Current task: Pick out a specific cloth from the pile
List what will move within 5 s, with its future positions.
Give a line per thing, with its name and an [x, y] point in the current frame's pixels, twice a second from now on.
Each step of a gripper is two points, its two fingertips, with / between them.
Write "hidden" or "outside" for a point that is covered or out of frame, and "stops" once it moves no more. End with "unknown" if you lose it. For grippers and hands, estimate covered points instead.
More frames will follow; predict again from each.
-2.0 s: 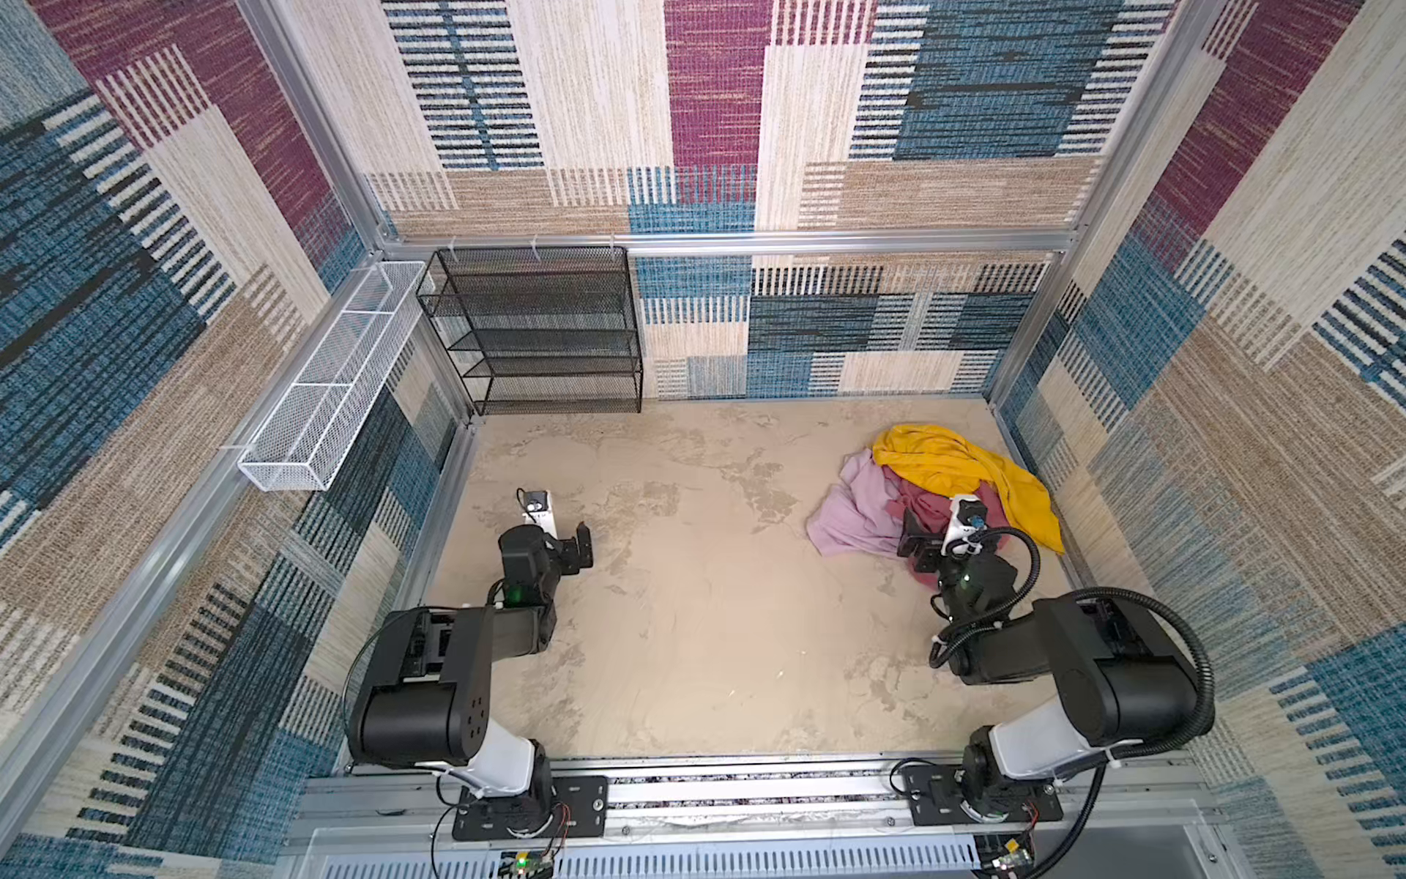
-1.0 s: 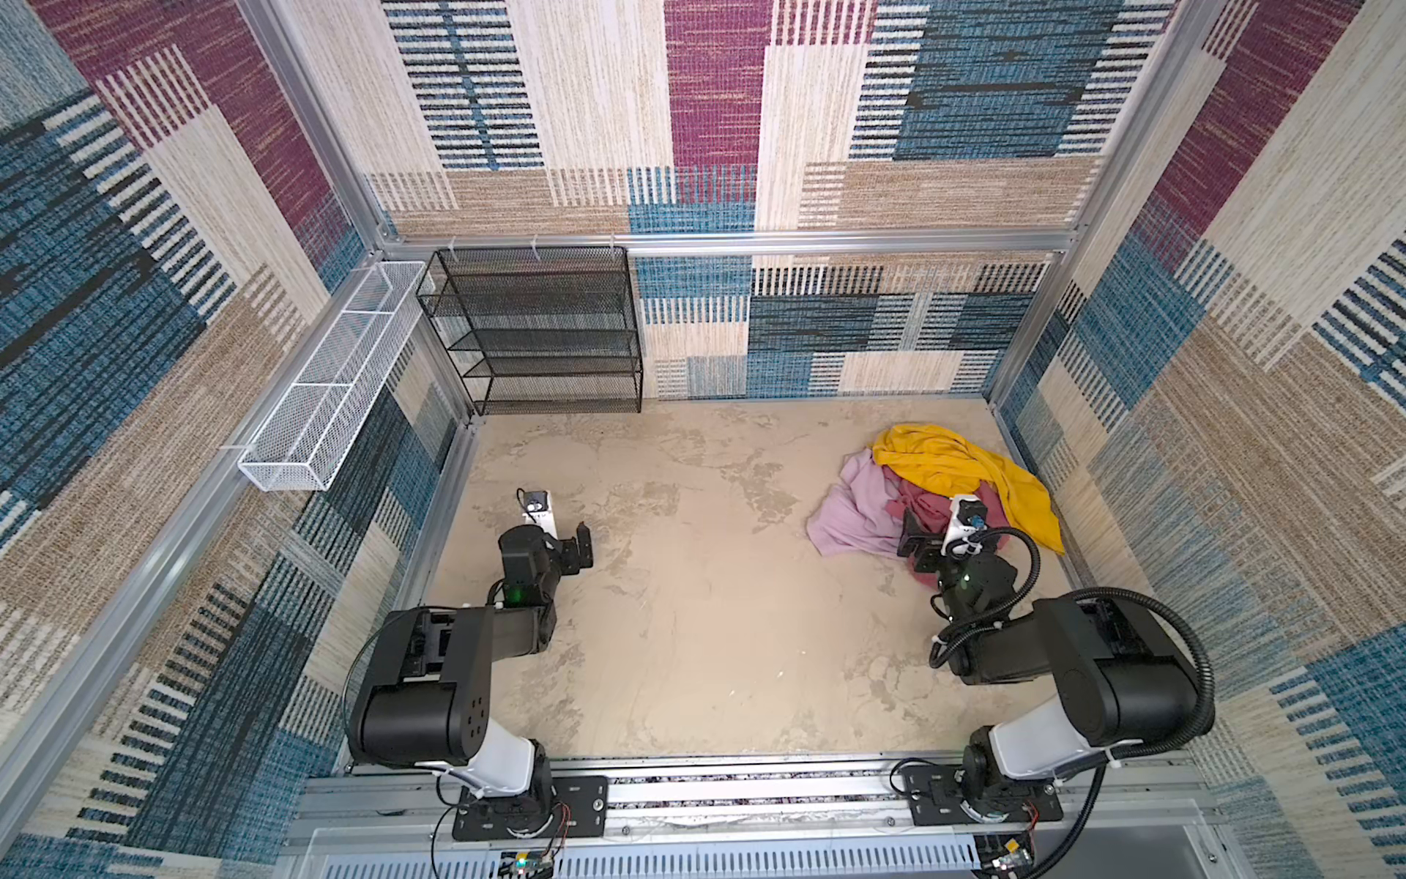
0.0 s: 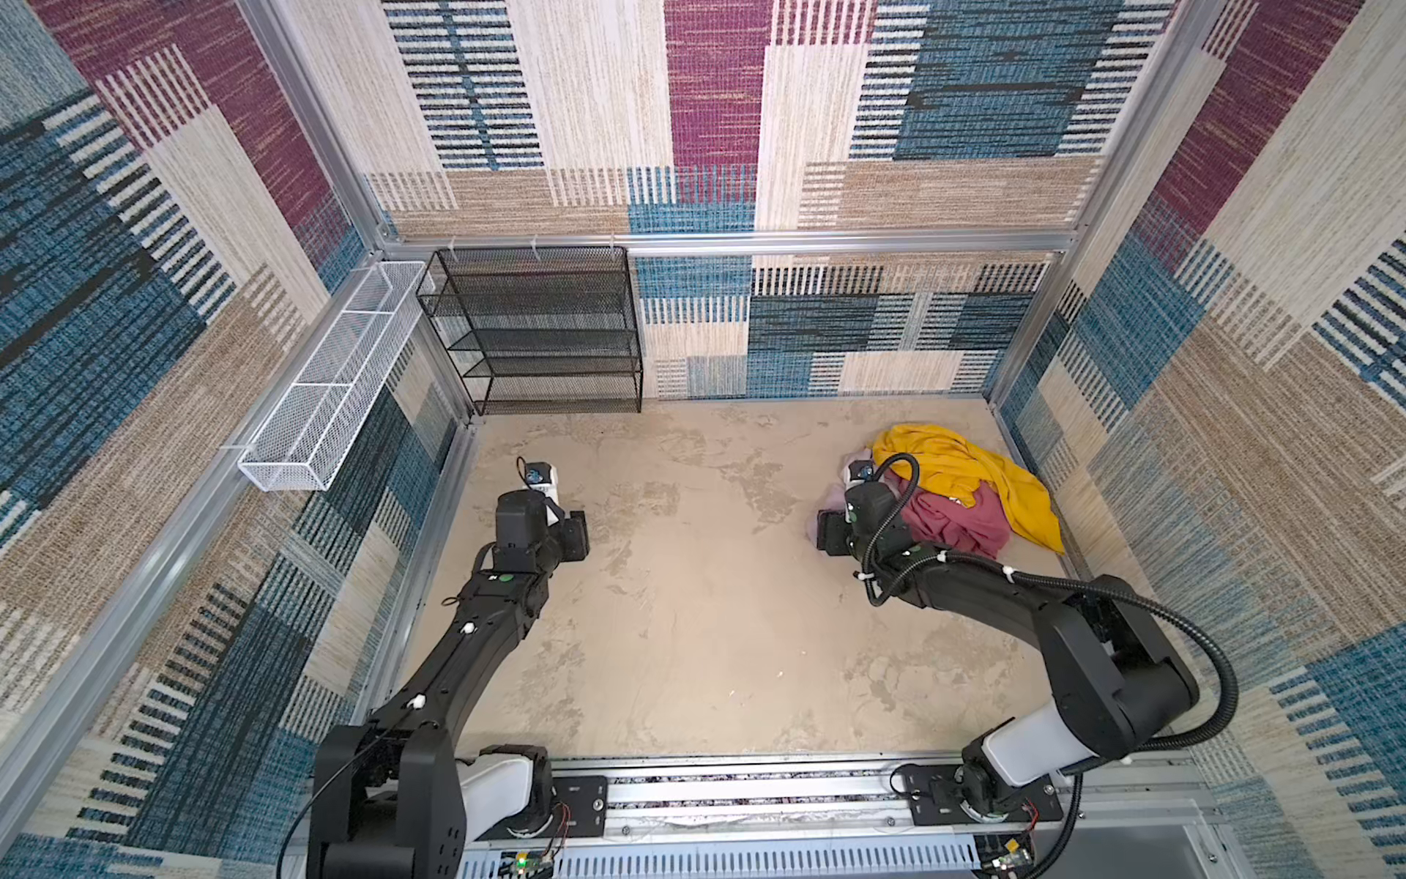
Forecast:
light pink cloth: [859, 508] [859, 508] [861, 504] [862, 491] [854, 457] [871, 443] [877, 416] [862, 393] [843, 386] [797, 385] [697, 437]
dark rose cloth: [945, 525] [945, 525] [945, 526] [935, 525] [899, 512] [908, 499] [901, 509] [887, 539] stops
yellow cloth: [971, 475] [971, 475] [972, 475] [969, 483] [957, 507] [971, 515] [973, 516] [953, 506] [946, 503] [939, 501] [931, 499]
robot's left gripper: [549, 518]/[583, 515] [566, 519]/[599, 518] [571, 519]/[602, 518] [573, 518]/[604, 517] [575, 516]/[605, 516] [575, 515]/[606, 515] [576, 514]/[606, 514] [572, 501]/[601, 500] [562, 467]/[593, 463] [535, 468]/[568, 460] [493, 480]/[531, 471]
robot's right gripper: [820, 517]/[861, 517] [812, 522]/[846, 523] [828, 524]/[830, 524] [836, 471]/[838, 471] [883, 407]/[885, 407] [903, 362]/[905, 362] [929, 306]/[930, 307] [933, 233]/[935, 233] [897, 211]/[898, 211] [827, 203]/[827, 203] [696, 260]/[697, 259]

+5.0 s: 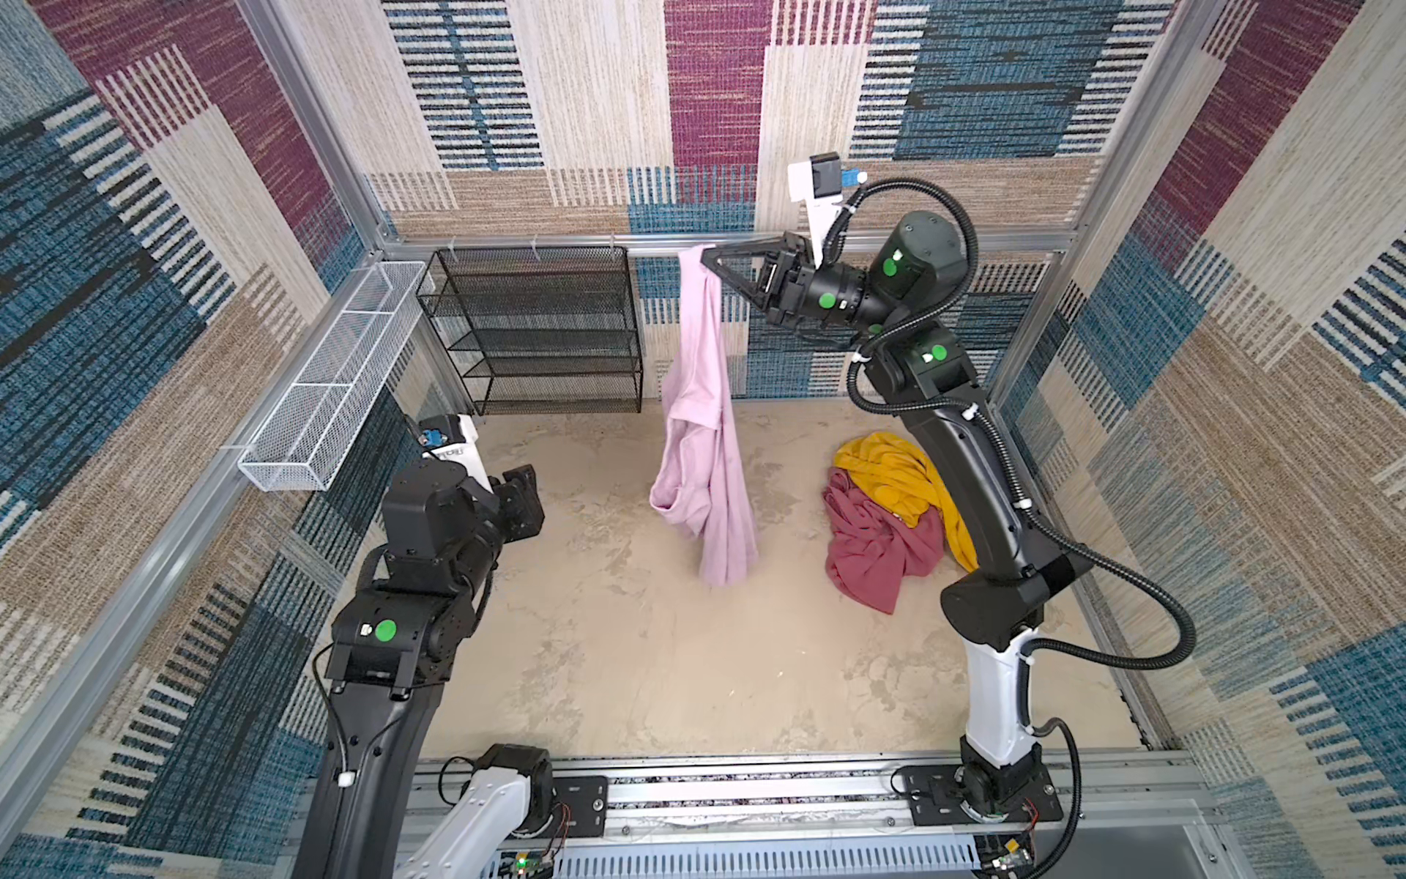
light pink cloth: [701, 433] [644, 497] [635, 532] [635, 543] stops
robot's left gripper: [495, 479]/[533, 469] [472, 502]/[514, 492] [474, 514]/[514, 504] [503, 522]/[540, 514] [548, 519]/[579, 511] [659, 514]/[688, 514] [711, 504]/[738, 507] [713, 509]/[738, 513] [714, 511]/[733, 515] [713, 515]/[728, 518] [717, 514]/[719, 515]
robot's right gripper: [705, 255]/[705, 254] [592, 351]/[592, 350] [548, 455]/[549, 455] [571, 537]/[593, 527] [631, 512]/[661, 498] [764, 484]/[798, 480] [823, 488]/[861, 490] [830, 509]/[866, 511] stops

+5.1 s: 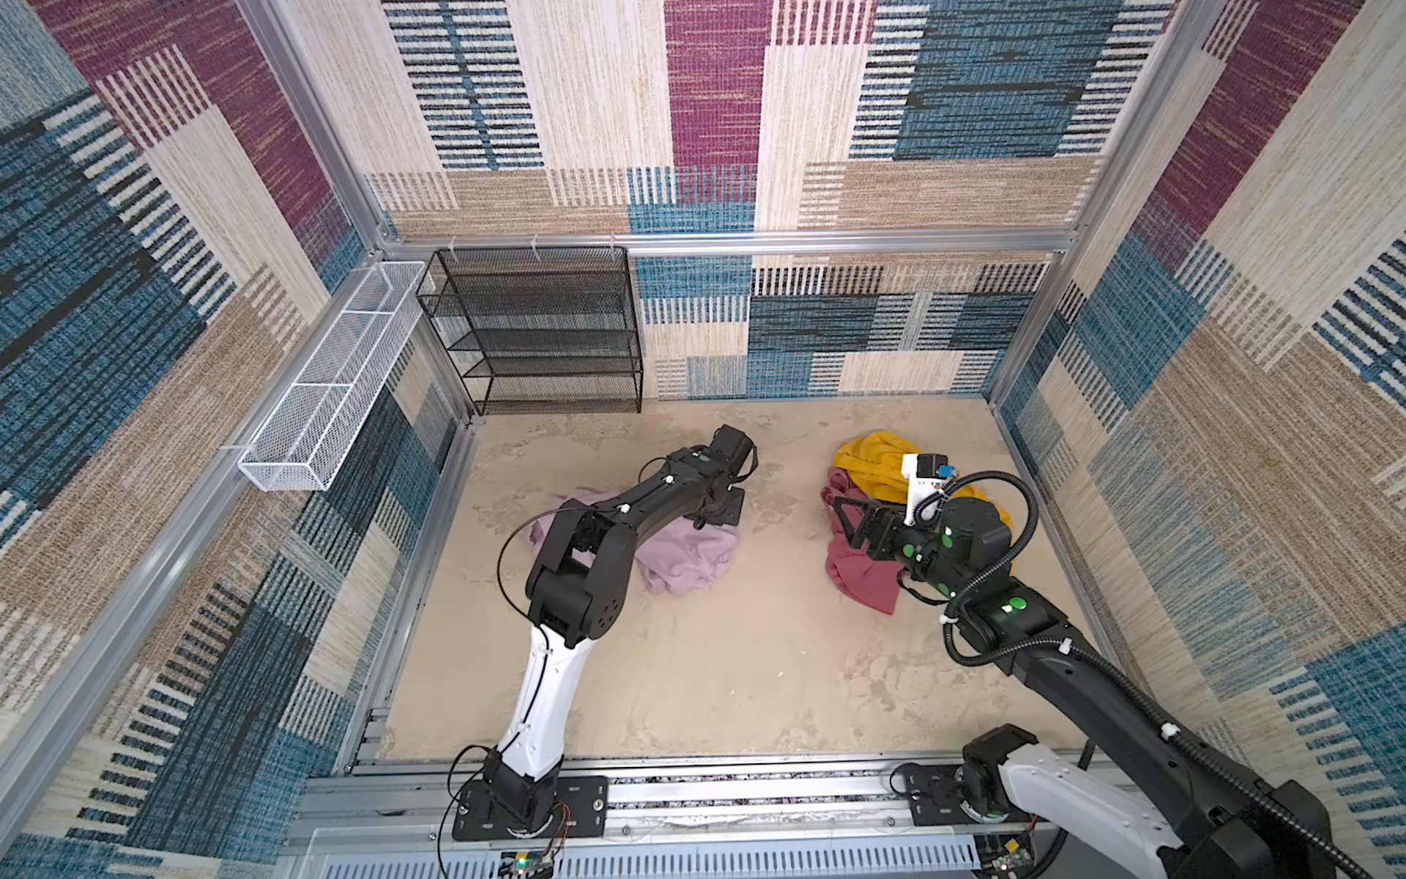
light pink cloth: [641, 543] [646, 538] [641, 530] [624, 523] [584, 523] [582, 535] stops
robot's left gripper: [717, 512]/[719, 513] [711, 487]/[713, 488] [686, 462]/[688, 462] [612, 438]/[615, 438] [550, 436]/[552, 436] [527, 478]/[529, 477] [516, 503]/[519, 503] [507, 520]/[522, 518] [535, 505]/[556, 502] [651, 524]/[669, 528] [662, 550]/[680, 555]
robot's right gripper: [836, 501]/[869, 504] [838, 501]/[871, 505] [833, 503]/[863, 506] [796, 518]/[824, 516] [769, 514]/[797, 511] [758, 509]/[786, 505] [755, 508]/[784, 504] [753, 509]/[782, 504] [753, 506]/[783, 501] [776, 505]/[809, 501] [783, 522]/[817, 518]

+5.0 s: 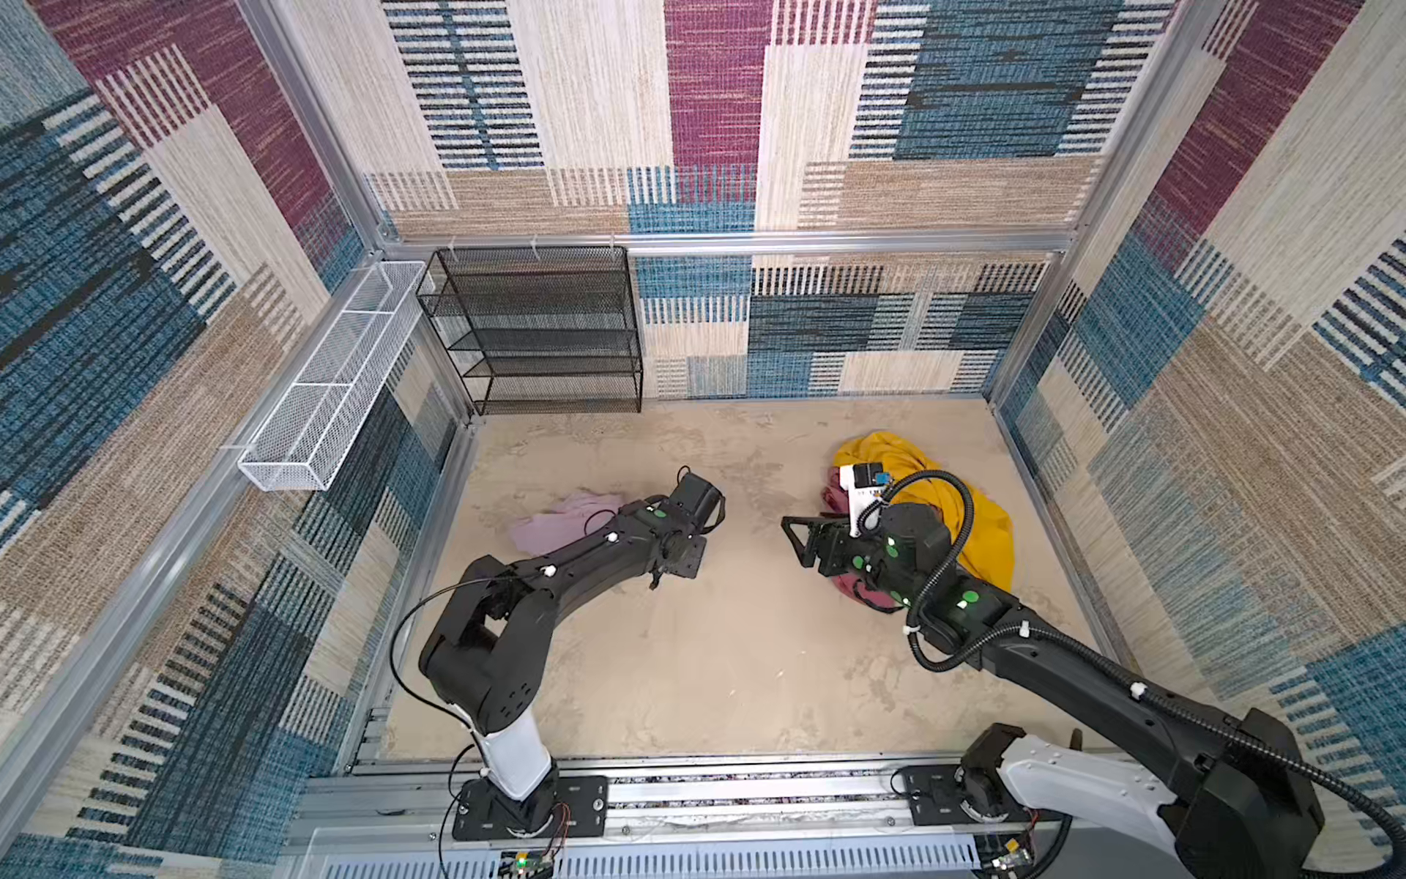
robot's left gripper: [662, 550]/[680, 555] [639, 544]/[658, 548] [643, 548]/[645, 549] [641, 524]/[642, 524] [590, 494]/[591, 494] [552, 523]/[553, 522] [555, 540]/[556, 539] [540, 524]/[559, 517] [529, 520]/[565, 509] [541, 524]/[577, 518] [543, 530]/[579, 530]
robot's right gripper: [783, 522]/[817, 518] [773, 524]/[807, 520] [770, 516]/[804, 512] [771, 514]/[804, 510] [766, 512]/[798, 509] [762, 509]/[794, 506] [761, 510]/[793, 507] [768, 492]/[812, 487] [860, 484]/[916, 488] [914, 521]/[973, 532] [914, 511]/[974, 521]

